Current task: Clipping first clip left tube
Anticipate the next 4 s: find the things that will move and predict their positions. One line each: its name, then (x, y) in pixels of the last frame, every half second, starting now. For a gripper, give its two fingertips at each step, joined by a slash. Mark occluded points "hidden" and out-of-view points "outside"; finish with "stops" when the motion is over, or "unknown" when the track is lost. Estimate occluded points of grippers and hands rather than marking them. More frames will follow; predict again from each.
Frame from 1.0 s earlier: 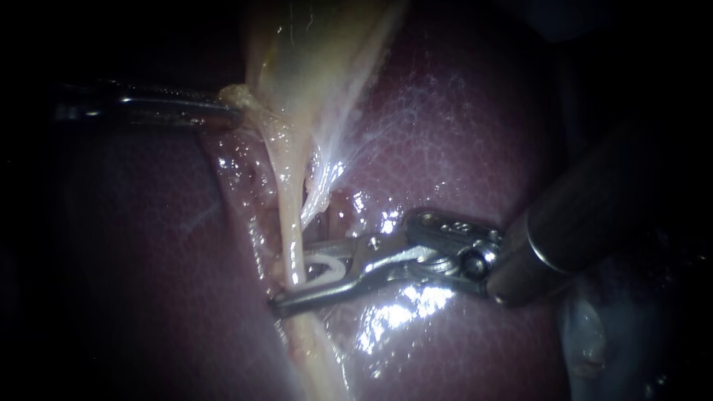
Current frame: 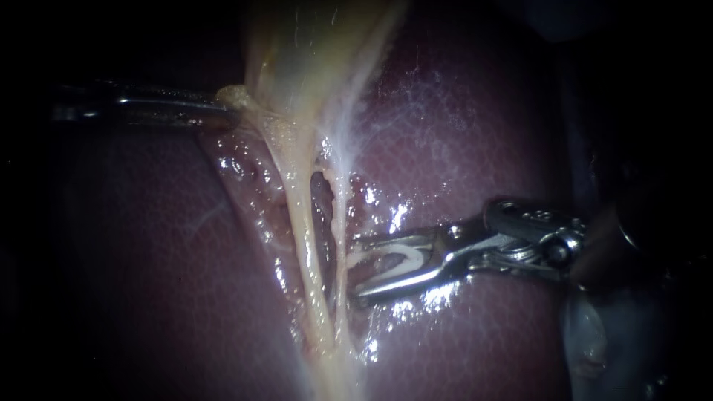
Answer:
white surgical clip: (389, 265) (394, 270) (375, 274) (360, 273) (351, 266) (329, 276) (309, 290) (299, 301) (297, 311)
right gripper: (349, 245)/(355, 296) (354, 252)/(359, 305) (335, 258)/(343, 313) (321, 258)/(329, 313) (313, 250)/(318, 301) (294, 259)/(294, 315) (270, 273)/(277, 327) (257, 285)/(269, 339) (255, 303)/(268, 348)

